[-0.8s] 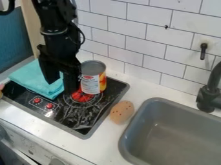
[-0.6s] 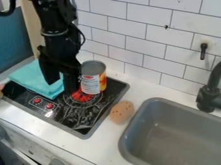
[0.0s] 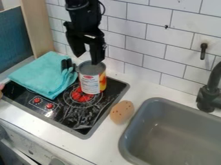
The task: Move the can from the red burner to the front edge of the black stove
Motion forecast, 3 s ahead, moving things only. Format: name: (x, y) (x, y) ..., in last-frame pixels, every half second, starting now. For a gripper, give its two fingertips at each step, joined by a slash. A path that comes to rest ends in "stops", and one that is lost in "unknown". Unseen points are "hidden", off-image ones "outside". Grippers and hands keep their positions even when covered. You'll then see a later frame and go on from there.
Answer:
tin can with white and orange label: (93, 77) (92, 77) (90, 79) (88, 81) (77, 93) (67, 100) (62, 102)
black robot gripper: (80, 56)/(96, 64) (92, 54)/(109, 60) (90, 65)/(107, 71) (88, 76)/(105, 82) (78, 86)/(96, 93) (68, 86)/(87, 93) (70, 76)/(89, 84)

